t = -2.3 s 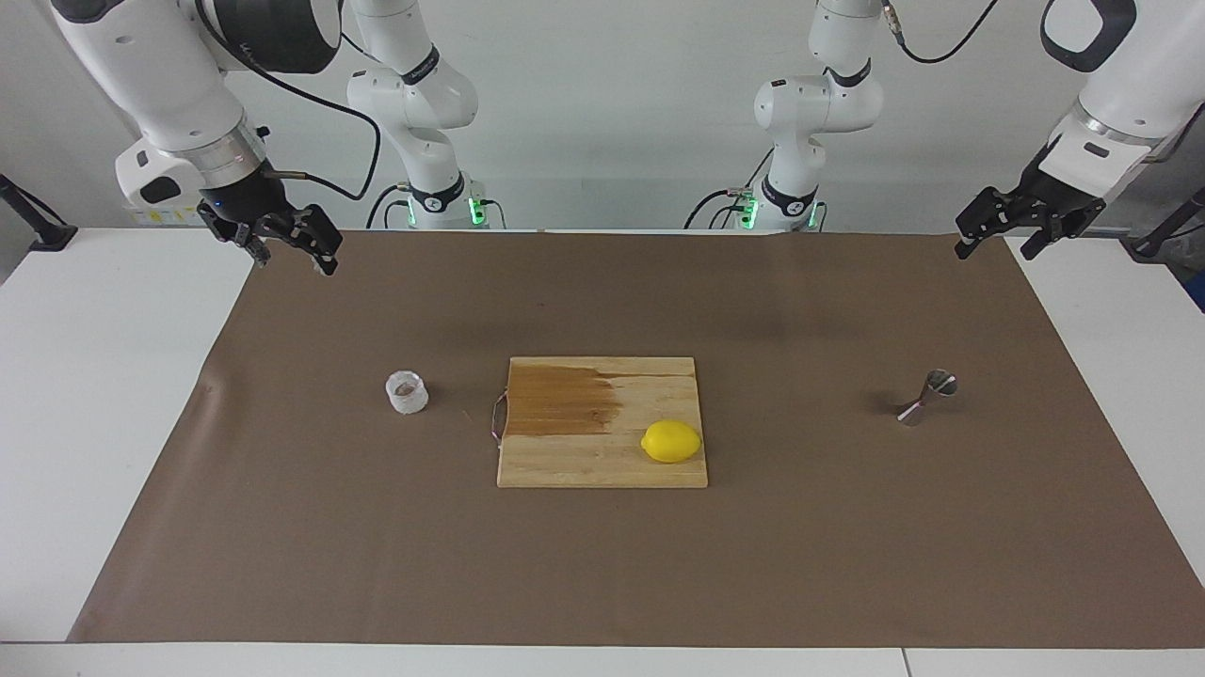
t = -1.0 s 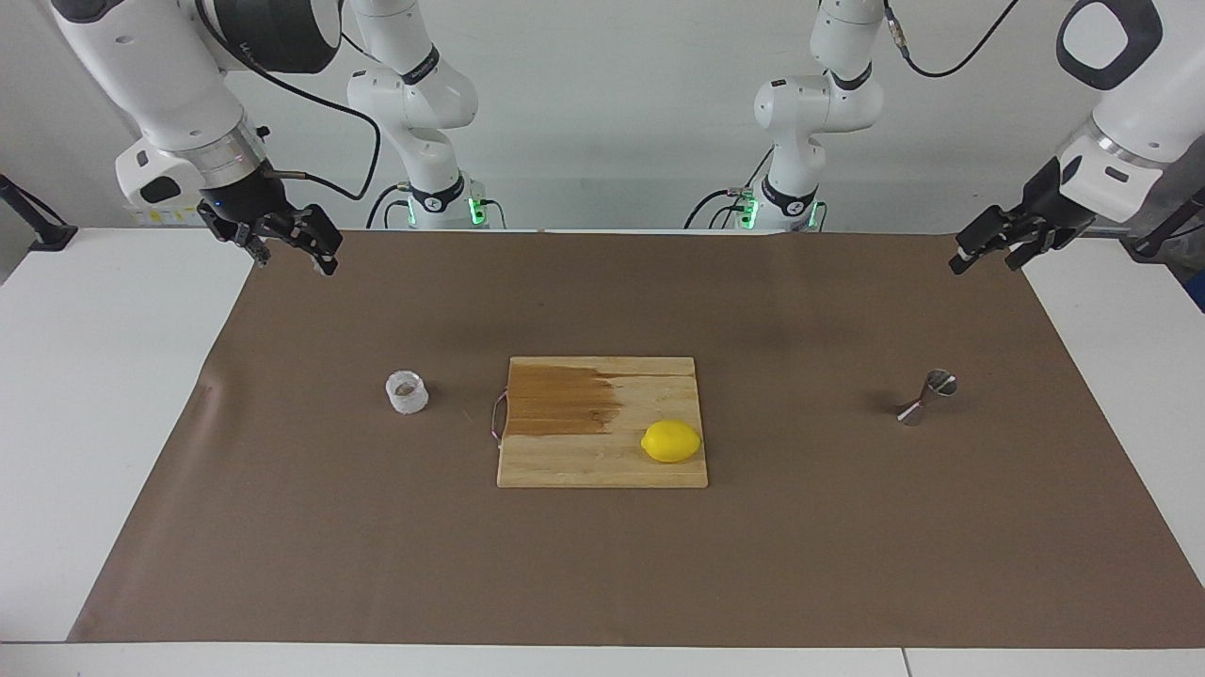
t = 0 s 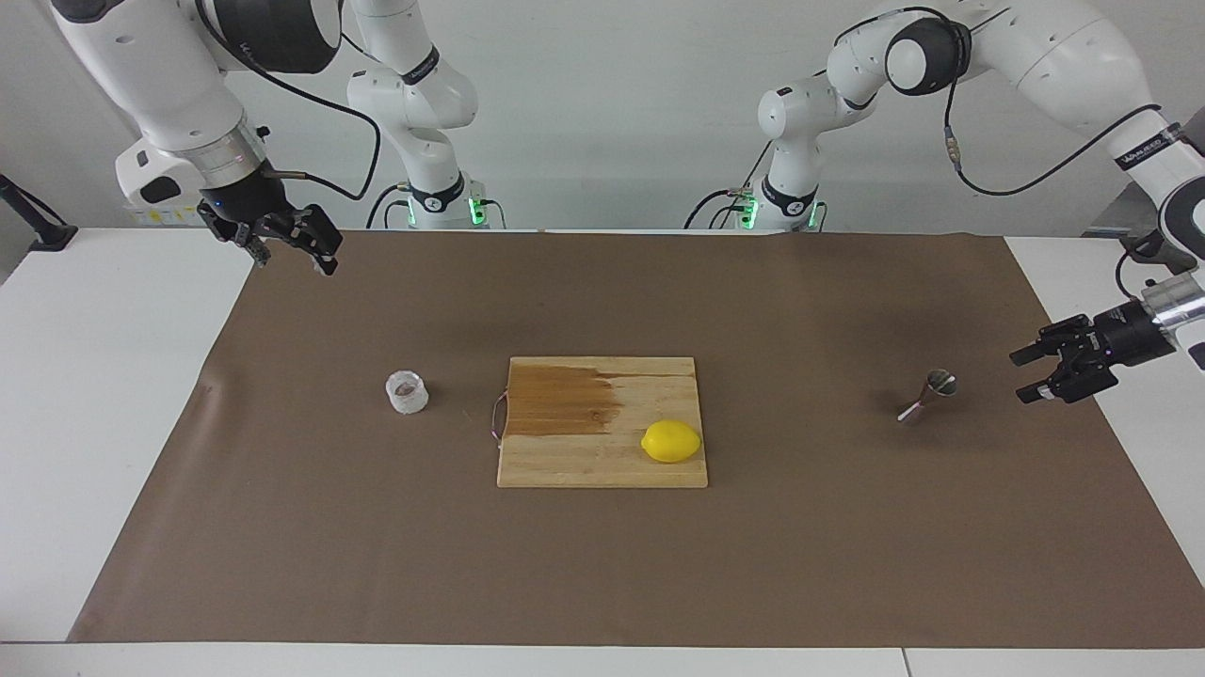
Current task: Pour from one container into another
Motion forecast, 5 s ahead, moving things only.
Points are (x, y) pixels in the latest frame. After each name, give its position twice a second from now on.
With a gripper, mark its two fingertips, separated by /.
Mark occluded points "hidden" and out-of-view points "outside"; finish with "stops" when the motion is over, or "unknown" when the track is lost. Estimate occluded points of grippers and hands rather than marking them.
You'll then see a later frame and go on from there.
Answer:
metal jigger: (926, 395) (926, 395) (926, 395) (926, 395) (926, 395) (926, 395) (926, 395) (926, 395) (927, 395) (923, 394) (902, 390)
robot's left gripper: (1024, 395)/(1017, 361) (1006, 418)/(989, 377) (981, 421)/(960, 378) (973, 421)/(948, 378) (965, 424)/(935, 382) (945, 423)/(915, 381) (940, 423)/(908, 381) (937, 424)/(908, 386) (921, 412)/(914, 402) (923, 413)/(915, 402) (900, 407)/(893, 396)

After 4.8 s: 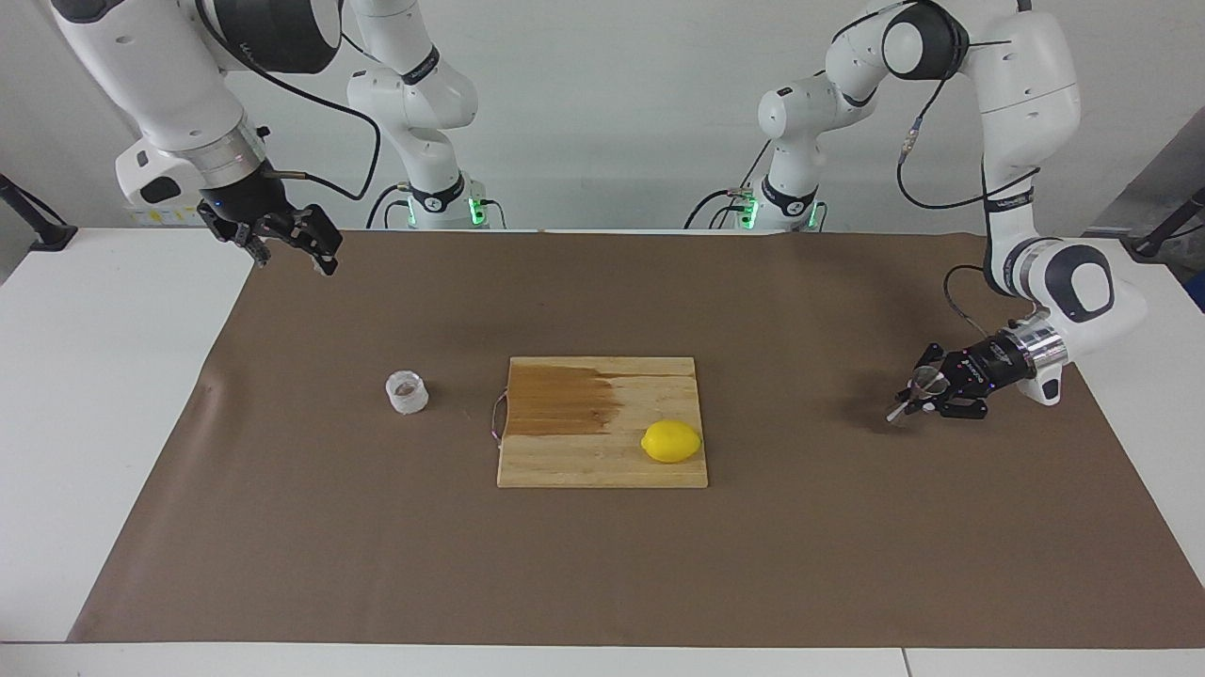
metal jigger: (913, 391) (885, 388) (839, 395) (761, 401) (646, 384) (609, 380) (605, 388) (601, 389) (592, 388) stops
robot's left gripper: (908, 411)/(900, 400) (880, 407)/(872, 395) (797, 425)/(789, 413) (706, 425)/(697, 412) (632, 401)/(623, 390) (601, 401)/(593, 391) (599, 409)/(592, 399) (591, 407)/(584, 397) stops

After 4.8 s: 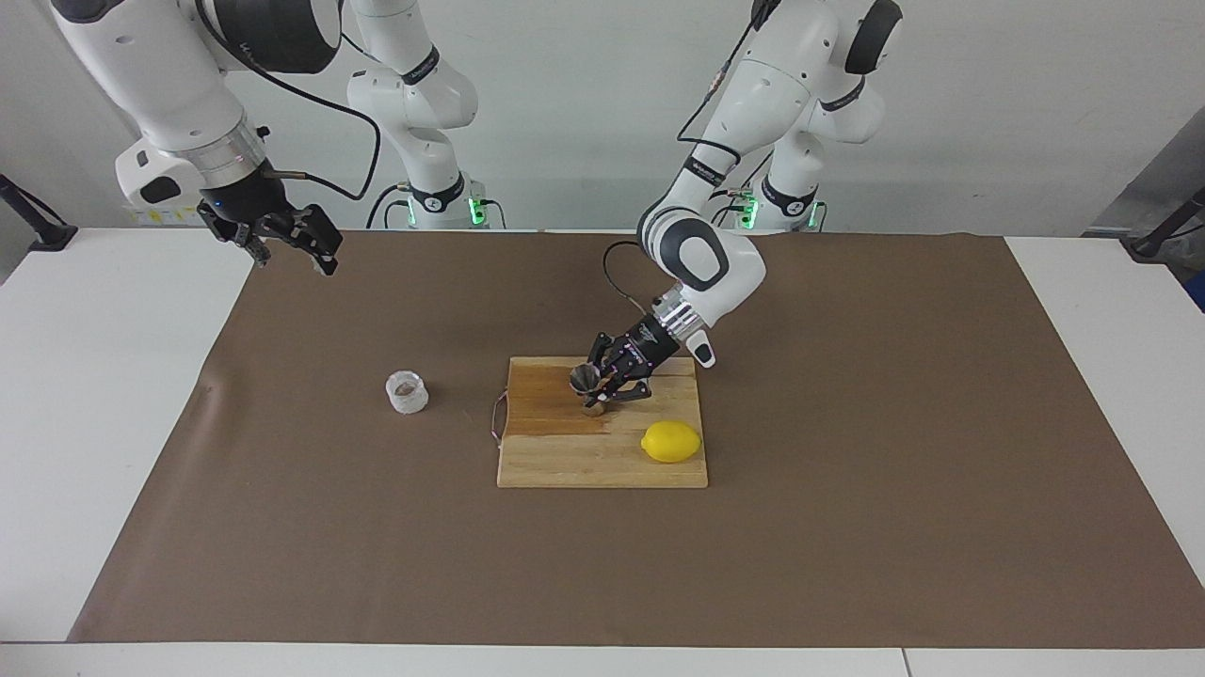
robot's left gripper: (586, 408)/(579, 398) (601, 417)/(575, 382) (611, 420)/(582, 382) (628, 400)/(600, 365) (630, 386)/(610, 355) (627, 385)/(615, 357) (658, 397)/(657, 371) (694, 392)/(716, 373) (742, 390)/(778, 374) (793, 367)/(843, 356) (854, 319)/(913, 315)
robot's right gripper: (266, 259)/(329, 268) (266, 259)/(329, 268) (266, 259)/(329, 268) (266, 257)/(332, 258) (268, 294)/(331, 264) (295, 352)/(329, 306) (347, 387)/(368, 341) (389, 404)/(403, 360) (418, 407)/(430, 363) (418, 411)/(430, 369) (430, 408)/(437, 384)

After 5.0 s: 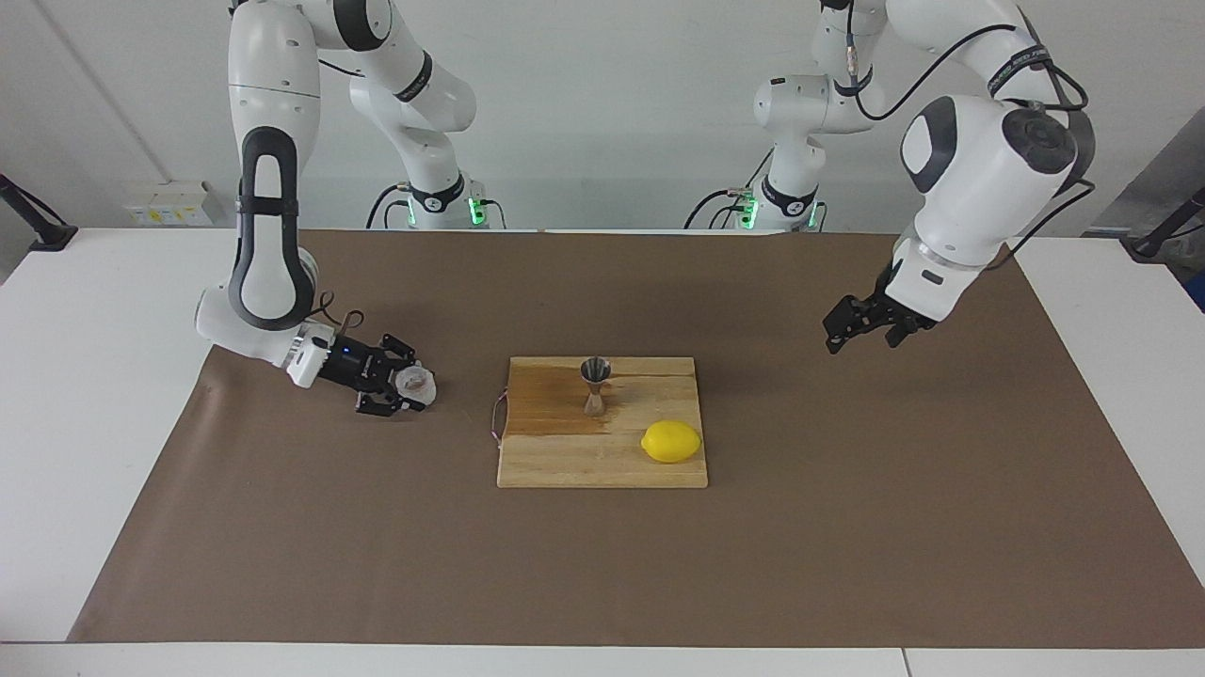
small translucent white cup: (416, 387) (447, 392) (478, 393) (505, 385) (532, 378) (555, 371) (566, 367) stops
robot's left gripper: (851, 325)/(910, 321) (894, 277)/(957, 278) (907, 265)/(971, 267) (900, 256)/(963, 258) (892, 260)/(953, 261) (902, 266)/(964, 267) stops
robot's right gripper: (428, 407)/(435, 384) (448, 426)/(459, 401) (486, 417)/(499, 392) (516, 404)/(530, 380) (548, 397)/(560, 374) (561, 392)/(570, 371) (563, 391)/(570, 371) (564, 390)/(571, 371) (567, 388)/(574, 370) stops

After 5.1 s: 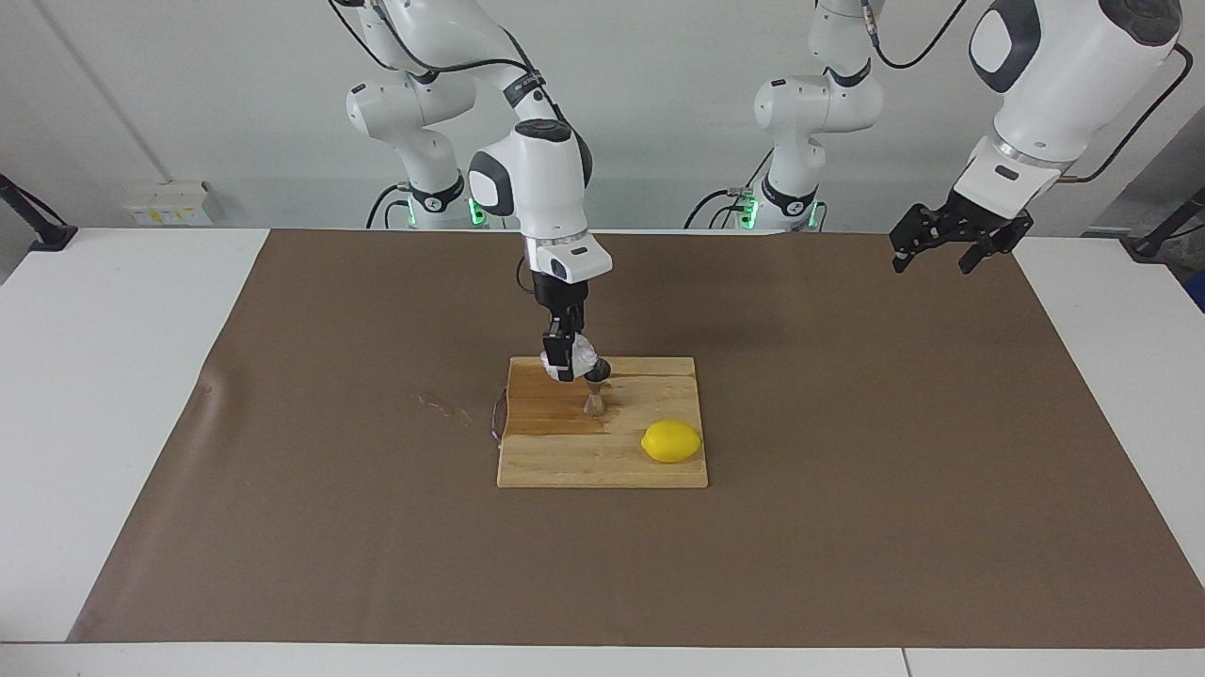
small translucent white cup: (570, 359) (572, 358) (568, 359) (568, 353) (564, 347) (516, 356) (469, 366) (433, 373) (402, 380) (395, 394) (398, 400)
robot's right gripper: (567, 380)/(574, 363) (567, 380)/(575, 363) (561, 382)/(569, 365) (561, 376)/(570, 360) (560, 371)/(571, 353) (524, 387)/(536, 365) (473, 393)/(486, 369) (434, 399)/(448, 374) (405, 405)/(418, 381) (403, 415)/(415, 392) (404, 421)/(416, 398)

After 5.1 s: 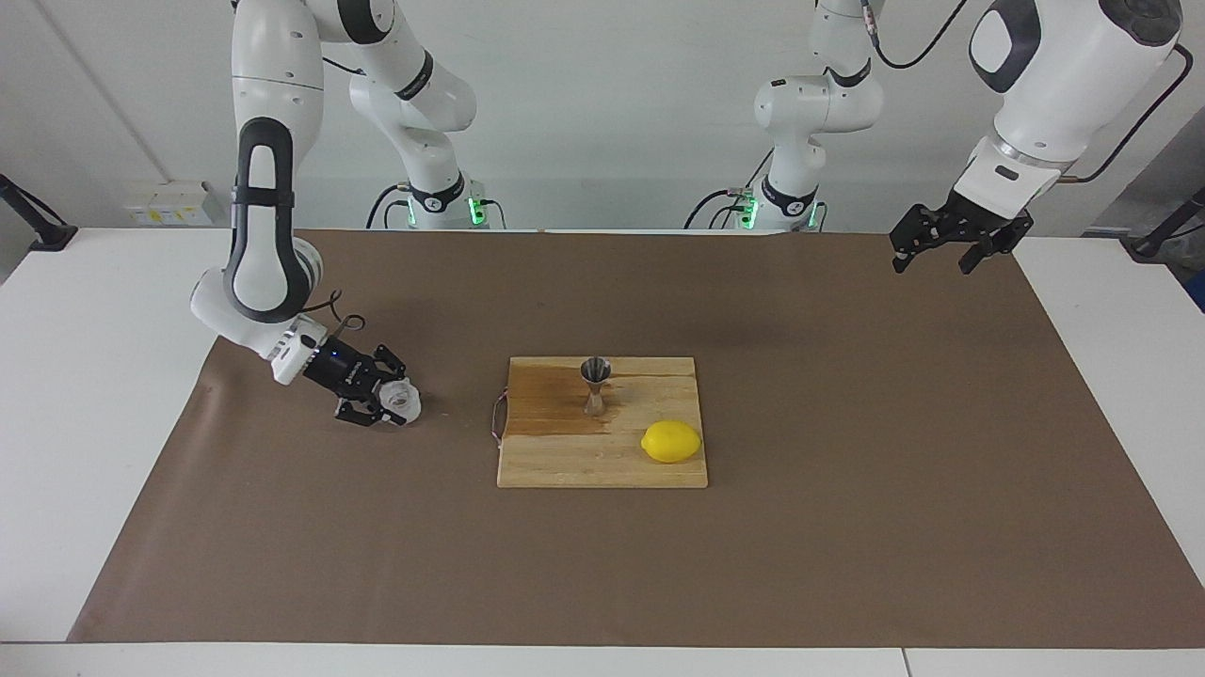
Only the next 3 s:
robot's right gripper: (406, 421)/(418, 398) (381, 427)/(405, 384) (345, 393)/(378, 347) (337, 382)/(380, 346) (345, 357)/(397, 340) (312, 308)/(372, 305) (291, 238)/(358, 237)

